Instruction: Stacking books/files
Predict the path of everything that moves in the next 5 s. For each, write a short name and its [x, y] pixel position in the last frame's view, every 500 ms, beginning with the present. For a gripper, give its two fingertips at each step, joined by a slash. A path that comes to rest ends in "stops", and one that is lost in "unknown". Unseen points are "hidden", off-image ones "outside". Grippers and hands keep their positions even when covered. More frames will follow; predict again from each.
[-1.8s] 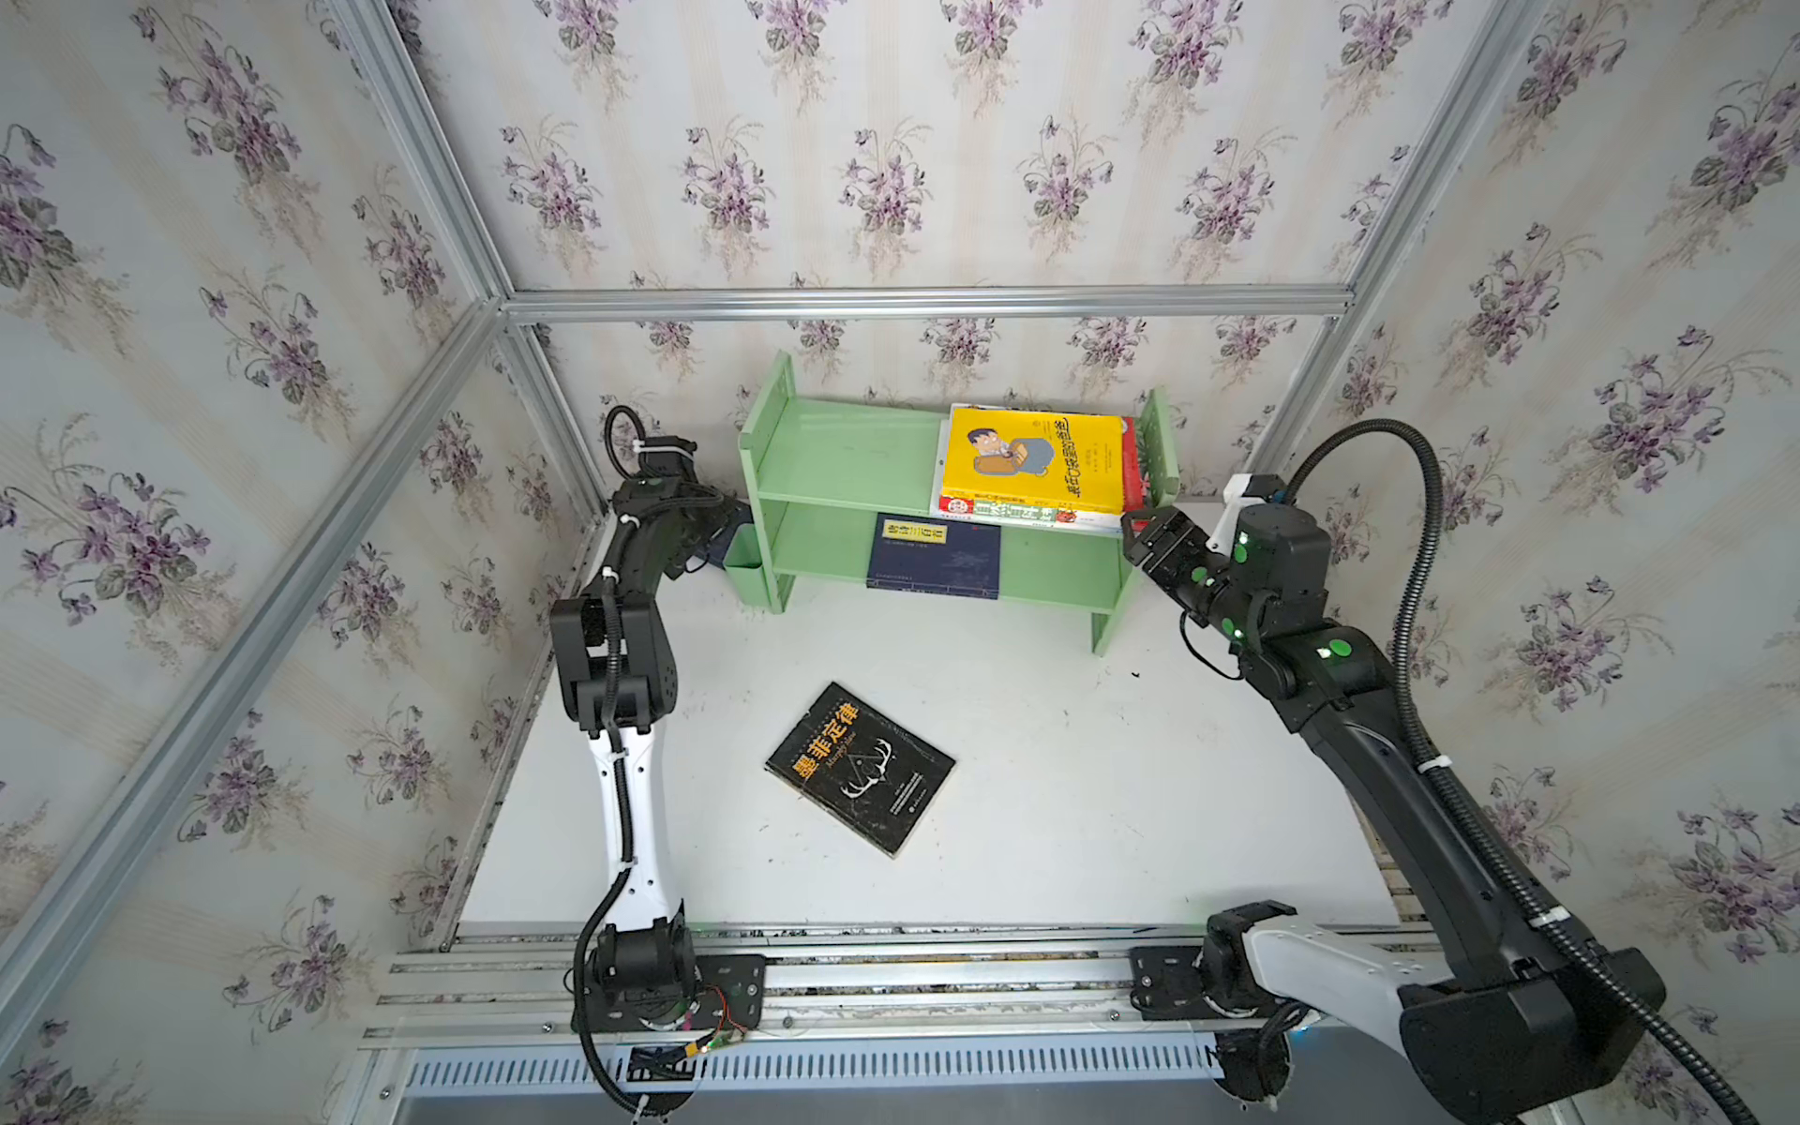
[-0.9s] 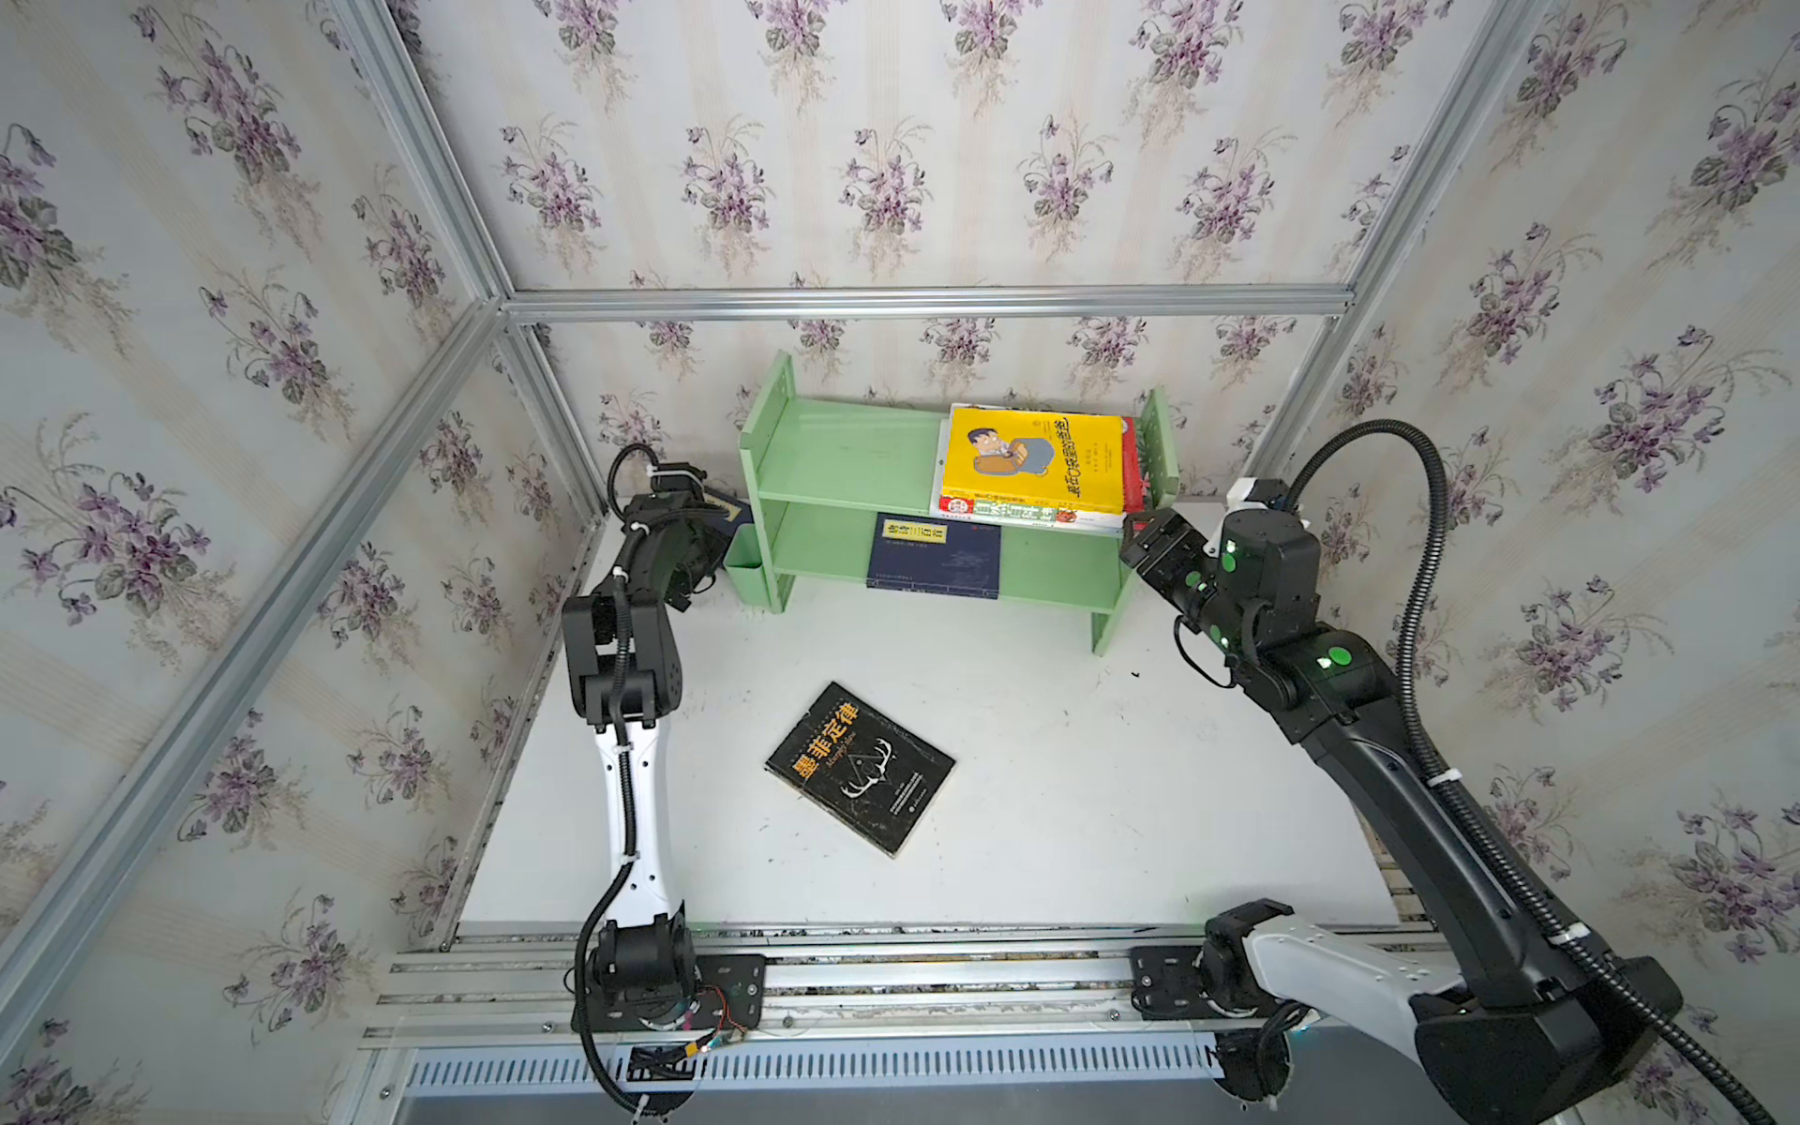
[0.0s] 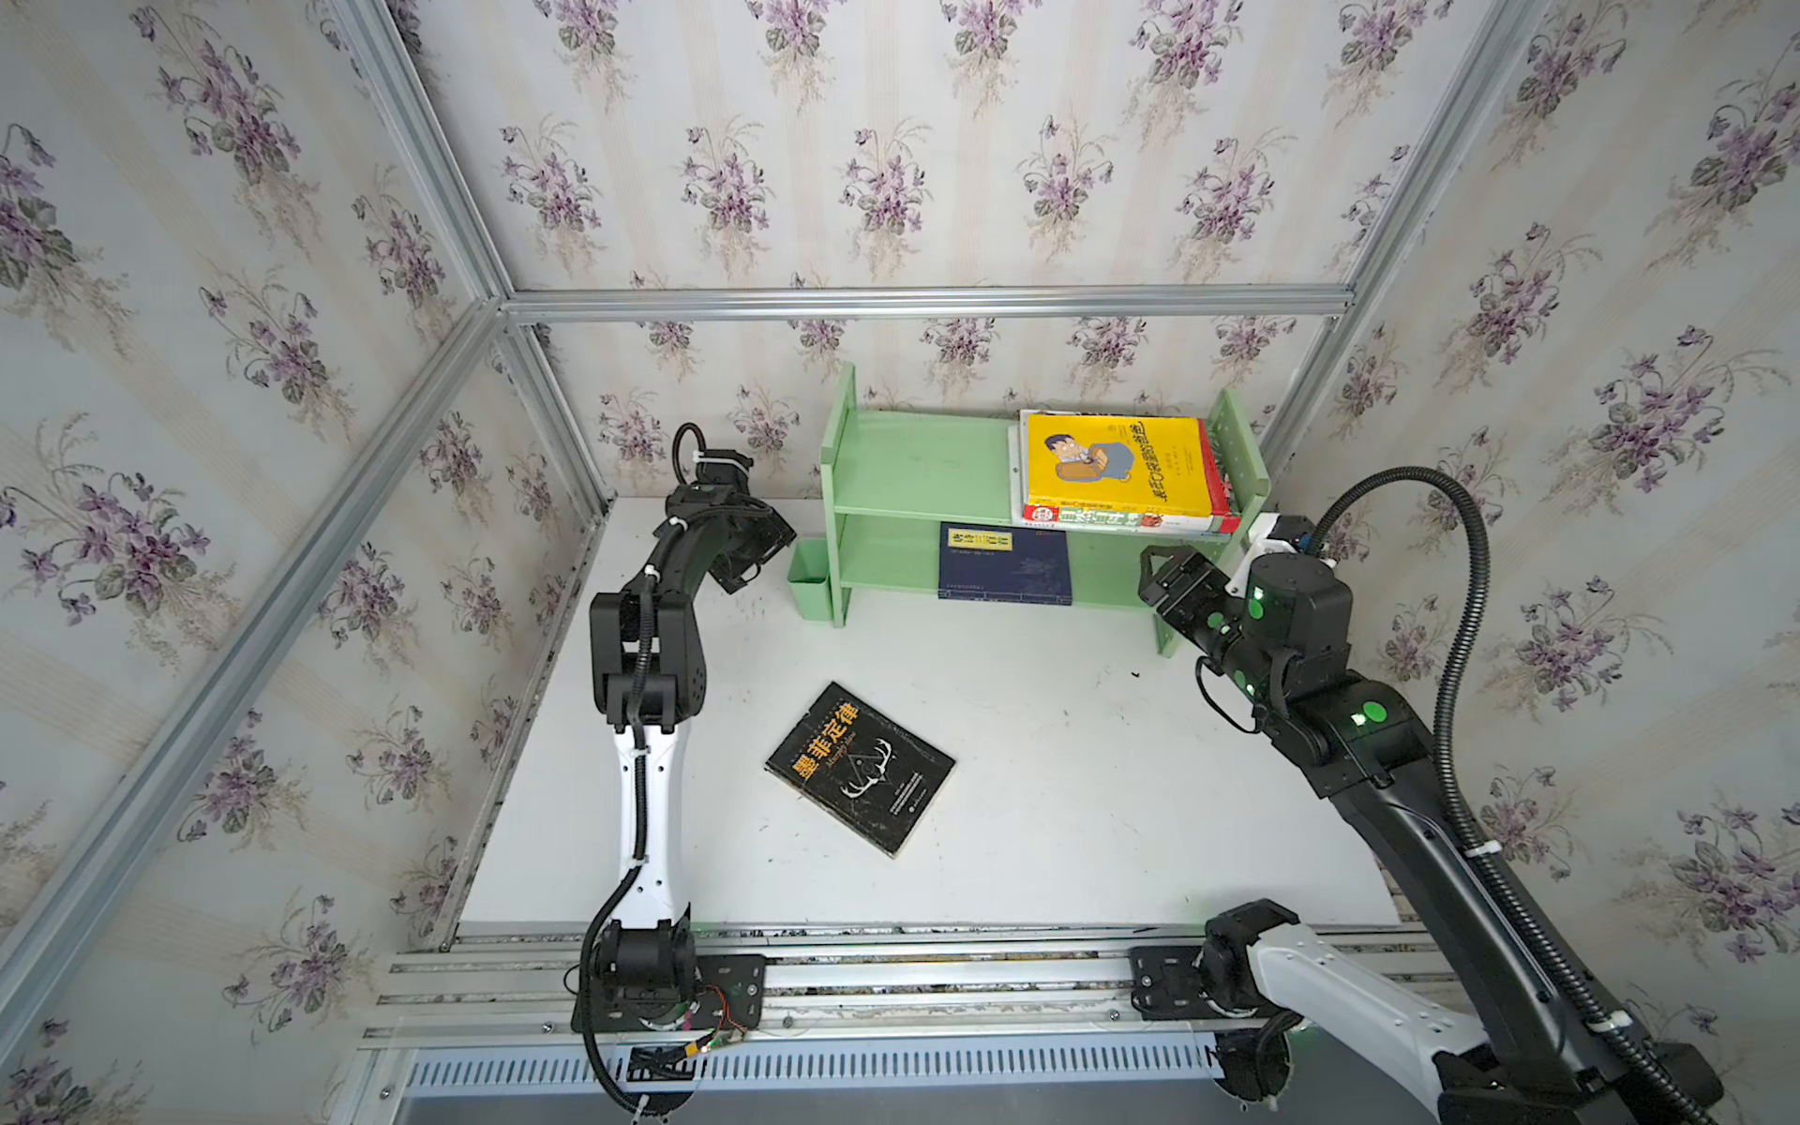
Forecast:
blue book with yellow label: [714, 526] [714, 526] [714, 526] [714, 526] [710, 526] [695, 527] [676, 529] [664, 529] [659, 529] stops
left gripper: [790, 526]/[765, 560] [796, 503]/[773, 534] [737, 523]/[717, 553] [718, 512]/[712, 535] [782, 473]/[788, 494] [785, 477]/[785, 504] [728, 497]/[733, 517] [659, 529]/[664, 552] [696, 489]/[697, 518] [742, 465]/[742, 496] [709, 489]/[712, 513]
right gripper: [1150, 554]/[1139, 585] [1159, 560]/[1147, 591] [1147, 557]/[1137, 588] [1143, 554]/[1135, 585] [1150, 557]/[1141, 588] [1153, 560]/[1142, 590] [1137, 554]/[1128, 582] [1122, 553]/[1112, 581] stops

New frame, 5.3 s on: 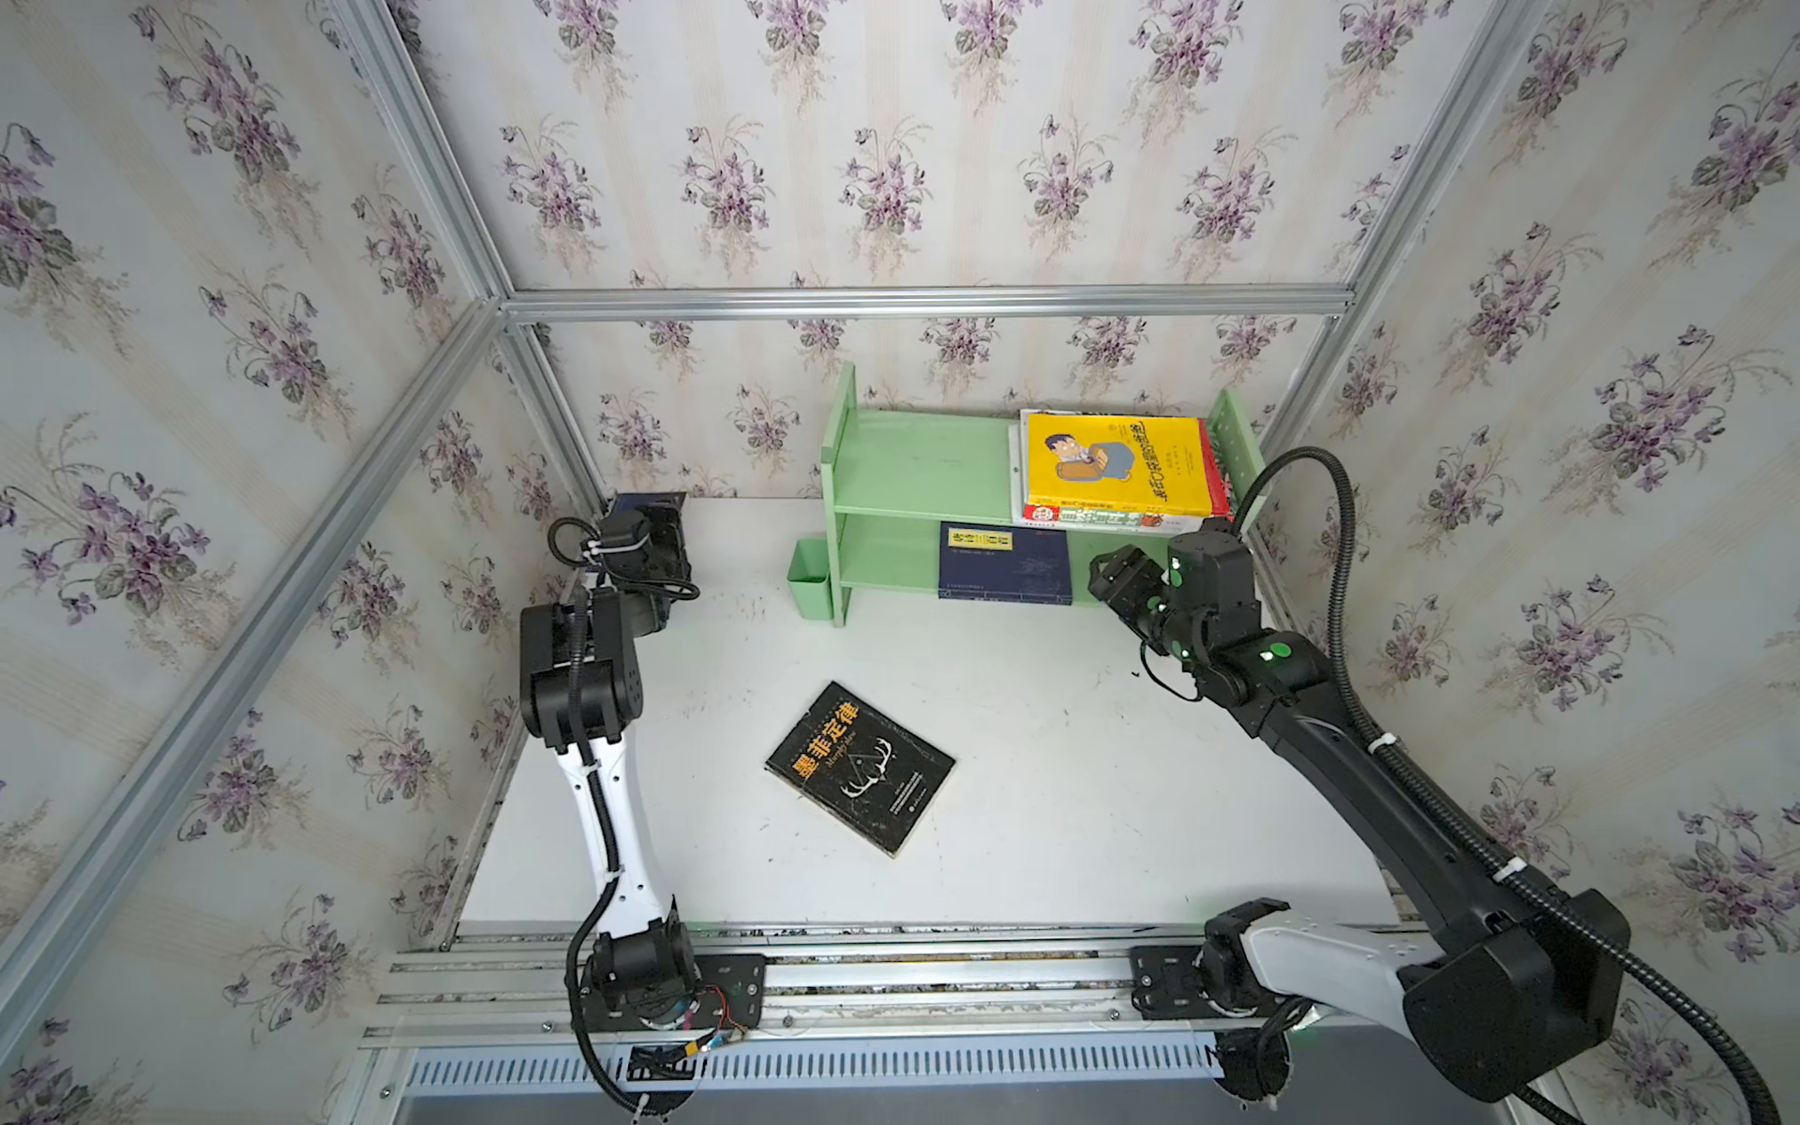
blue book with yellow label: [644, 532] [641, 532] [641, 532] [641, 532] [641, 532] [639, 529] [636, 529] [650, 557] [692, 628] [699, 660] [678, 658]
left gripper: [672, 509]/[675, 532] [638, 509]/[638, 537] [655, 534]/[655, 574] [650, 546]/[652, 591] [644, 529]/[647, 574] [644, 540]/[647, 569] [644, 548]/[647, 565] [651, 579]/[654, 593] [684, 662]/[687, 674] [701, 661]/[701, 671] [703, 596]/[697, 605]
right gripper: [1100, 560]/[1091, 585] [1097, 568]/[1088, 593] [1105, 571]/[1097, 596] [1097, 577]/[1088, 602] [1094, 574]/[1086, 599] [1092, 574]/[1083, 599] [1091, 574]/[1083, 599] [1096, 569]/[1088, 597] [1073, 585]/[1068, 611] [1026, 598]/[1029, 621] [967, 605]/[982, 624]

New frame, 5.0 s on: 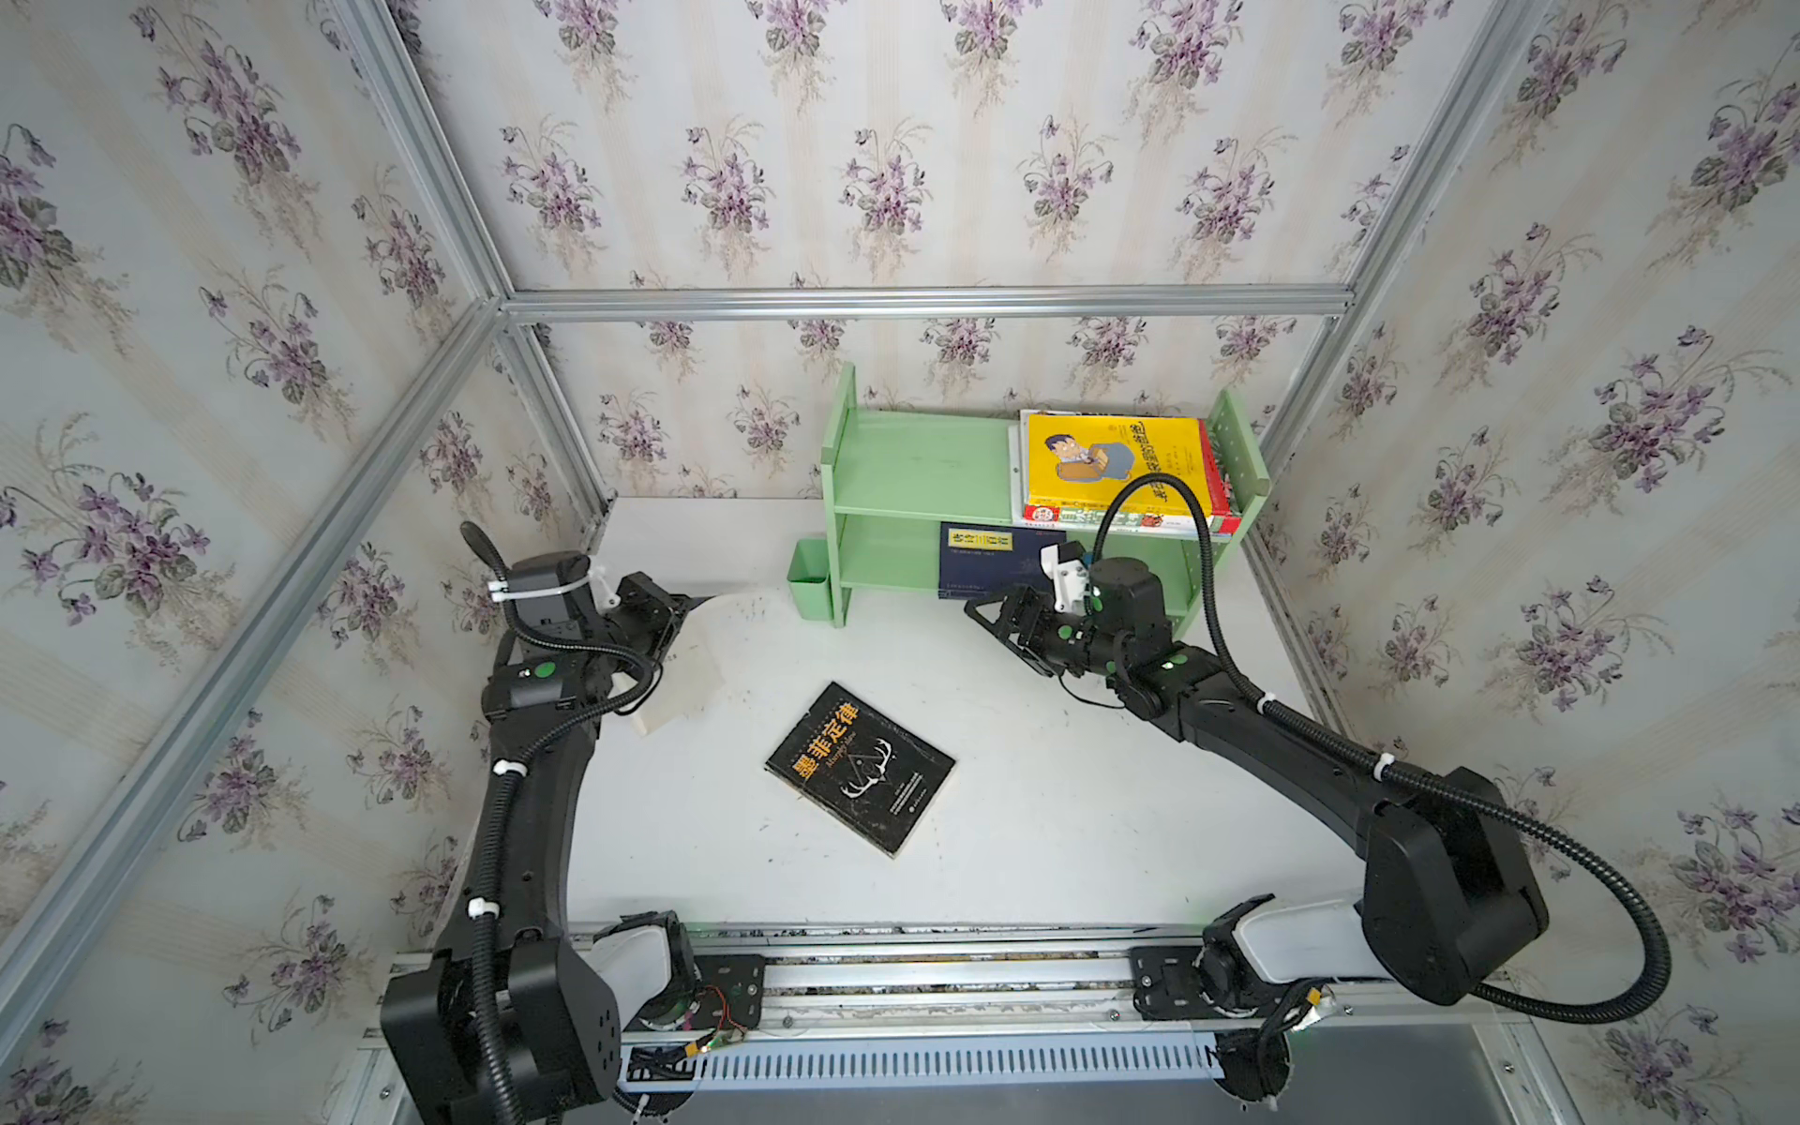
blue book with yellow label: [678, 658] [728, 683] [841, 877] [841, 877] [841, 877] [851, 875] [880, 805] [944, 682] [979, 605] [997, 593] [1014, 595]
left gripper: [703, 596]/[697, 605] [692, 638]/[697, 650] [785, 689]/[782, 700] [808, 785]/[801, 801] [824, 800]/[813, 819] [844, 797]/[830, 818] [851, 720]/[842, 738] [869, 634]/[864, 647] [898, 598]/[892, 610] [924, 606]/[911, 627] [939, 620]/[917, 651]
right gripper: [967, 605]/[982, 624] [965, 579]/[976, 599] [928, 636]/[937, 644] [956, 748]/[965, 759] [930, 840]/[948, 852] [908, 828]/[919, 842] [913, 755]/[922, 767] [979, 643]/[987, 656] [1024, 573]/[1033, 587] [1046, 579]/[1054, 593] [1066, 590]/[1071, 605]

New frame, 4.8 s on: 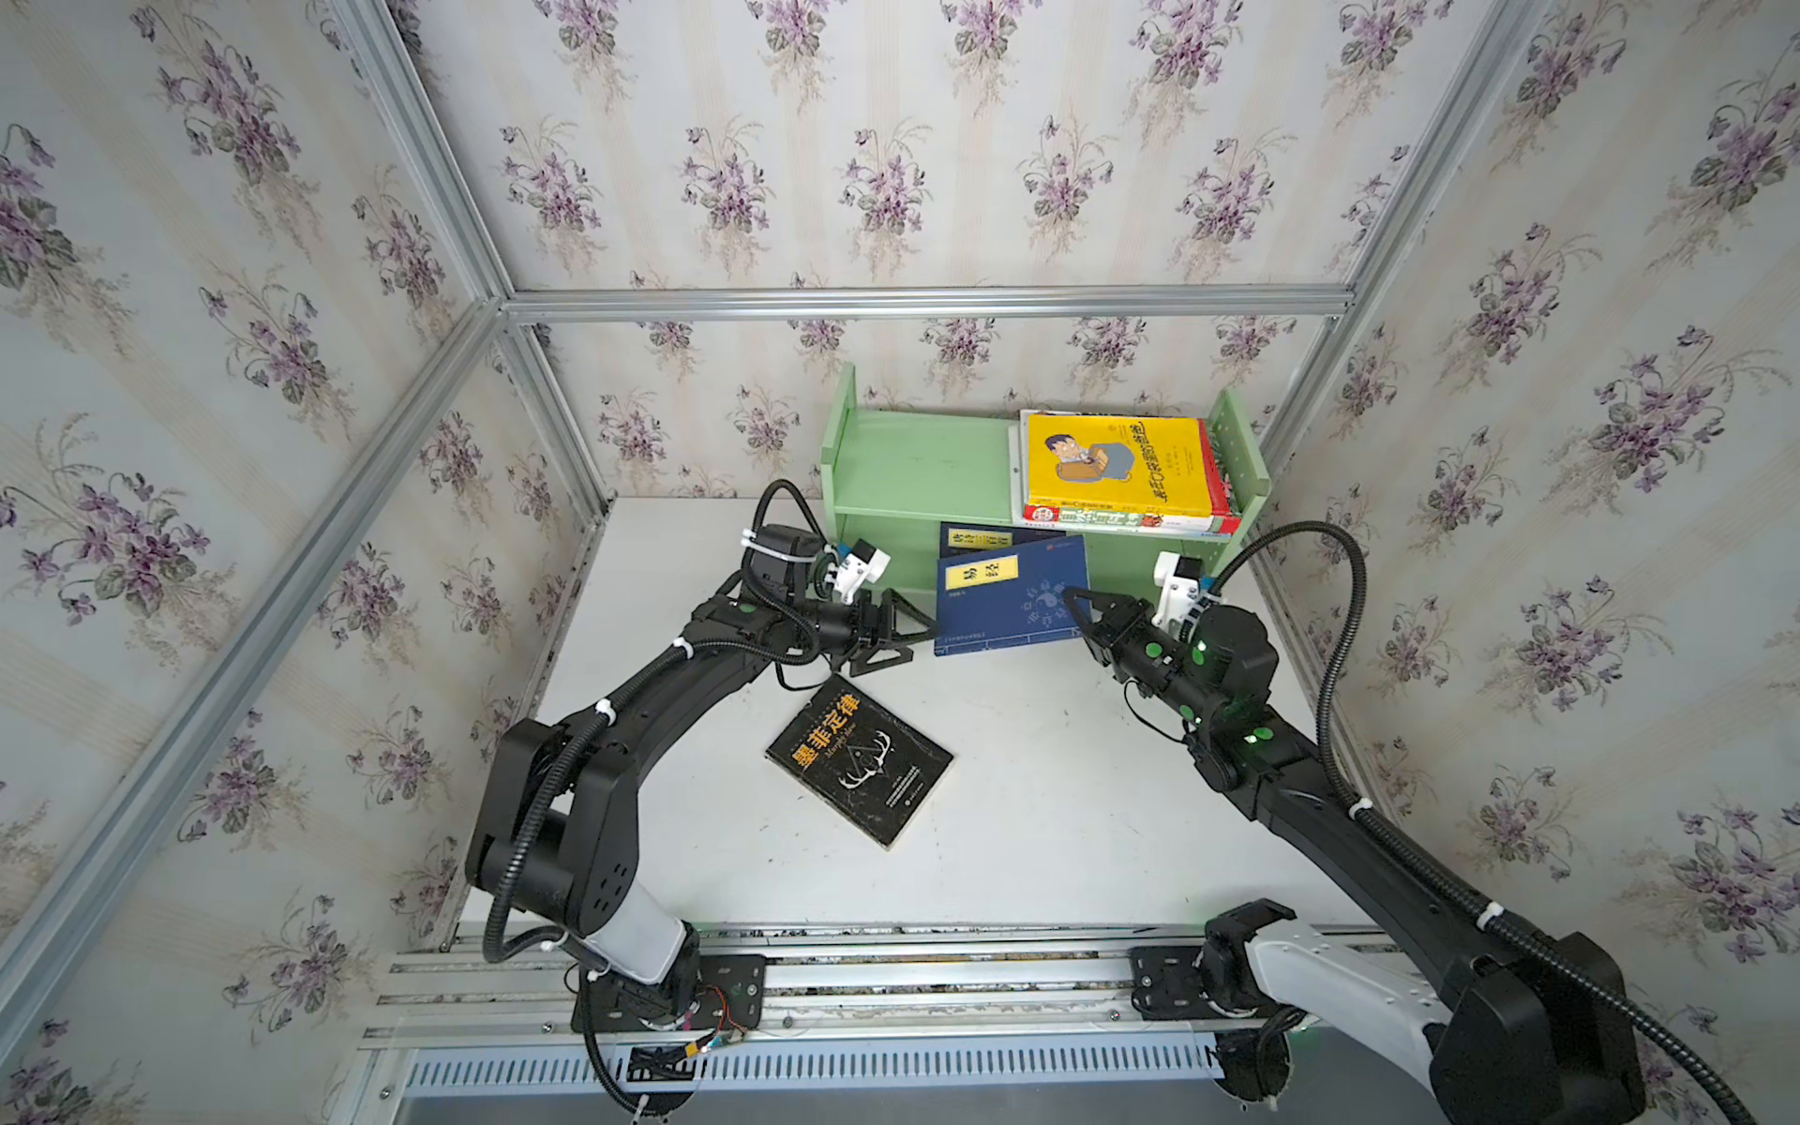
blue book with yellow label: [1012, 596] [1016, 592] [1020, 589] [1018, 578] [1015, 566] [1012, 557] stops
left gripper: [934, 624]/[911, 655] [947, 613]/[927, 644] [959, 601]/[942, 632] [965, 588]/[949, 614] [970, 574]/[955, 595] [968, 562]/[954, 580] [943, 562]/[927, 585] [918, 562]/[900, 589] [898, 562]/[879, 589] [880, 560]/[862, 587] [869, 560]/[852, 585]

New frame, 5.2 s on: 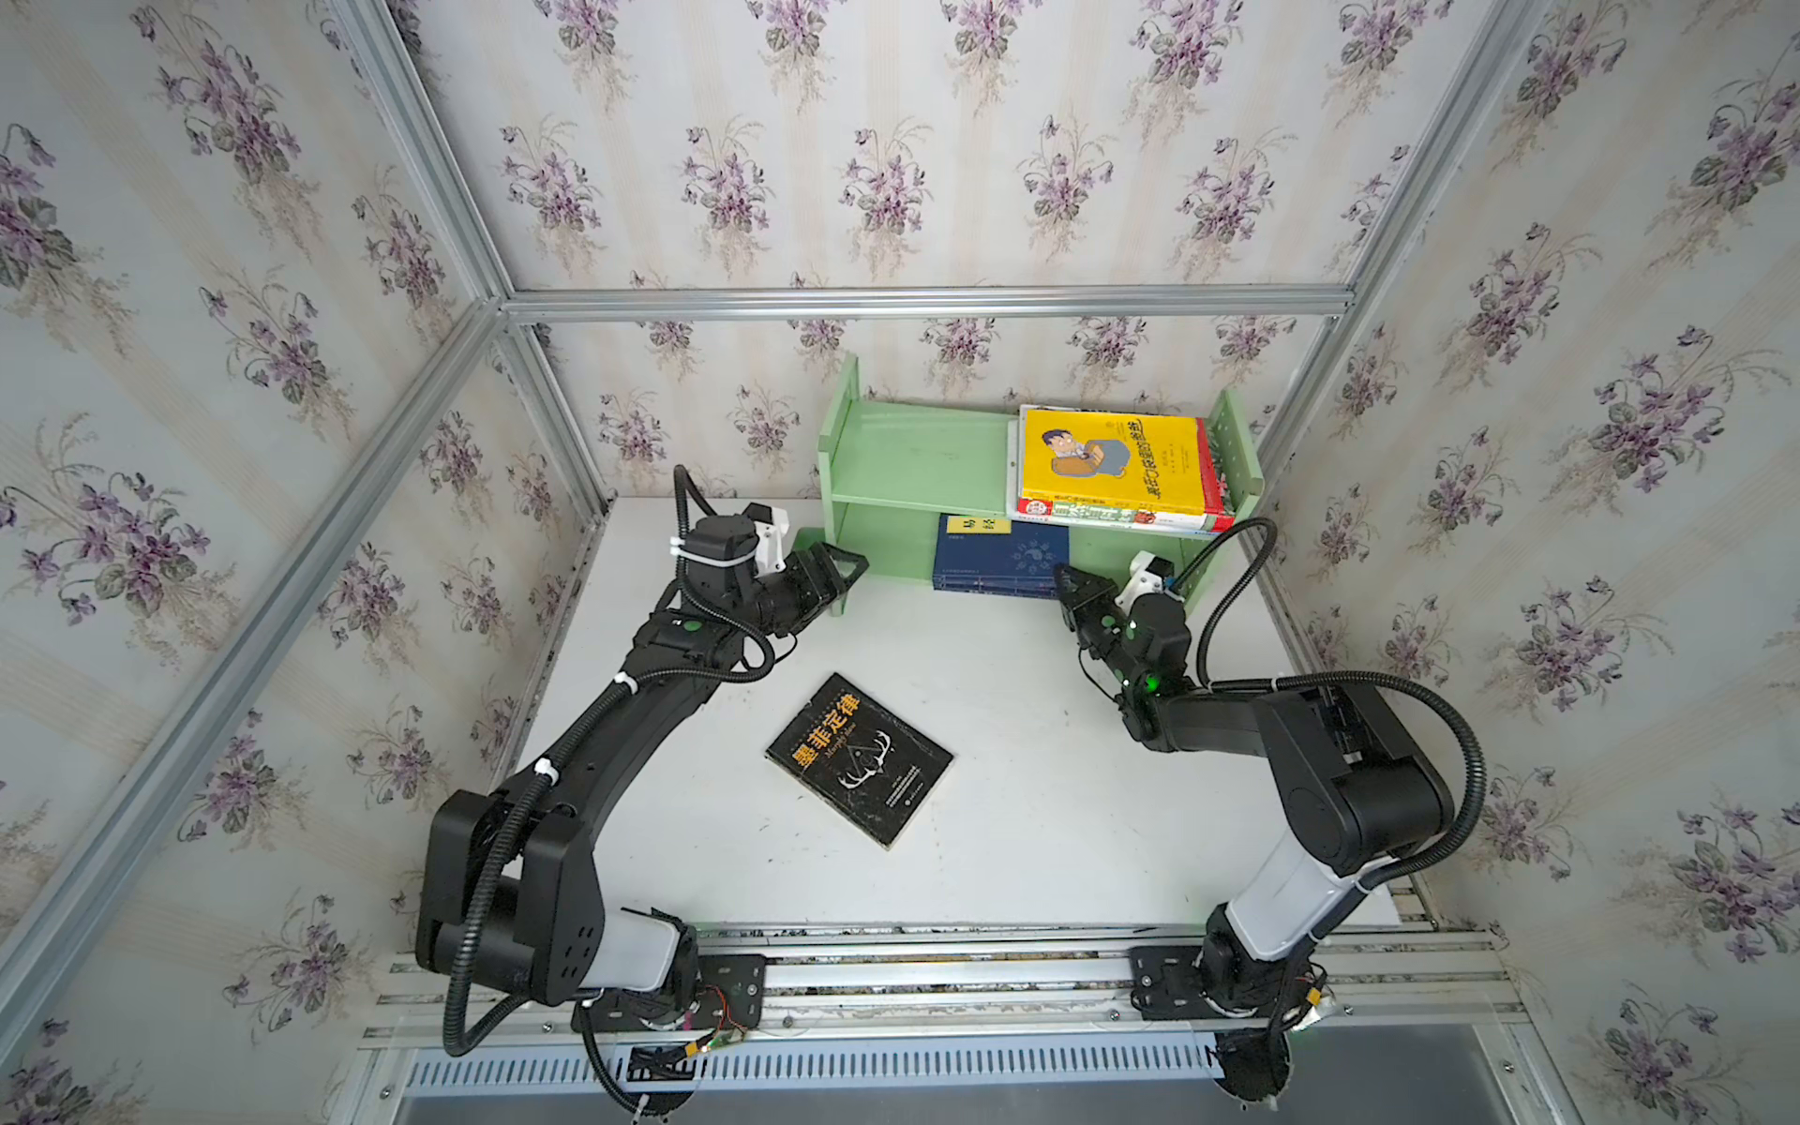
left gripper: [869, 560]/[852, 585] [869, 565]/[850, 590] [866, 574]/[849, 596] [866, 577]/[849, 599] [866, 577]/[849, 599] [859, 594]/[842, 619] [816, 684]/[799, 709] [824, 731]/[805, 757] [846, 713]/[829, 738] [857, 682]/[841, 707] [847, 726]/[833, 751]
right gripper: [1057, 565]/[1057, 588] [1057, 560]/[1057, 583] [1063, 565]/[1060, 588] [1052, 560]/[1049, 582] [1055, 560]/[1052, 582] [1072, 587]/[1069, 614] [1050, 666]/[1050, 697] [956, 696]/[967, 721] [909, 705]/[927, 726] [916, 704]/[935, 727] [927, 705]/[942, 728]

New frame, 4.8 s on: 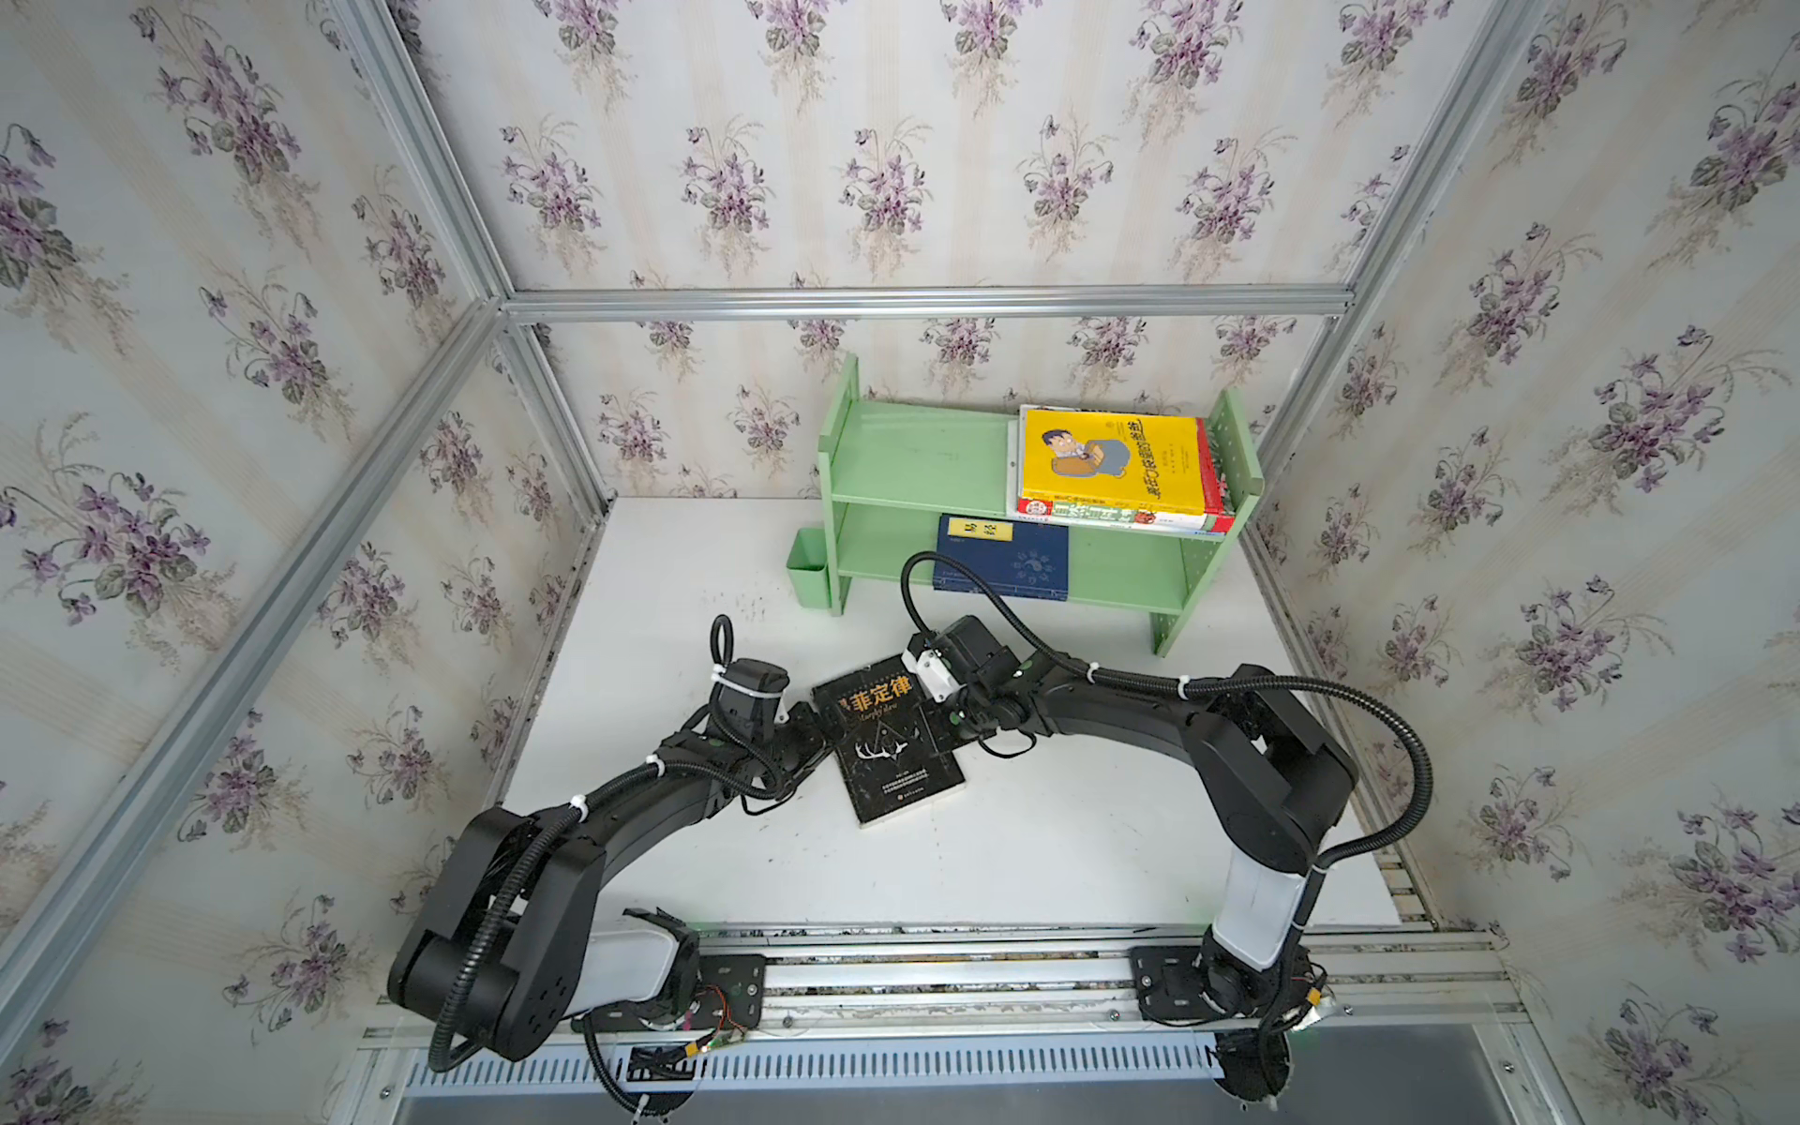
black book with antler design: [886, 740] [886, 740] [877, 728] [868, 722] [860, 702] [868, 615] [919, 481] [958, 392] [970, 375] stops
left gripper: [838, 726]/[824, 748] [858, 726]/[844, 754] [858, 728]/[847, 754] [853, 725]/[843, 746] [847, 709]/[838, 726] [846, 628]/[837, 645] [897, 507]/[888, 522] [932, 421]/[924, 437] [944, 403]/[935, 420] [937, 415]/[927, 439] [925, 427]/[913, 458]
right gripper: [925, 706]/[942, 728] [928, 703]/[942, 728] [903, 686]/[917, 712] [898, 694]/[909, 721] [897, 683]/[910, 714] [925, 606]/[952, 648] [1010, 559]/[1031, 613] [1023, 515]/[1043, 574] [998, 486]/[1021, 540] [997, 477]/[1014, 513] [1012, 472]/[1018, 489]

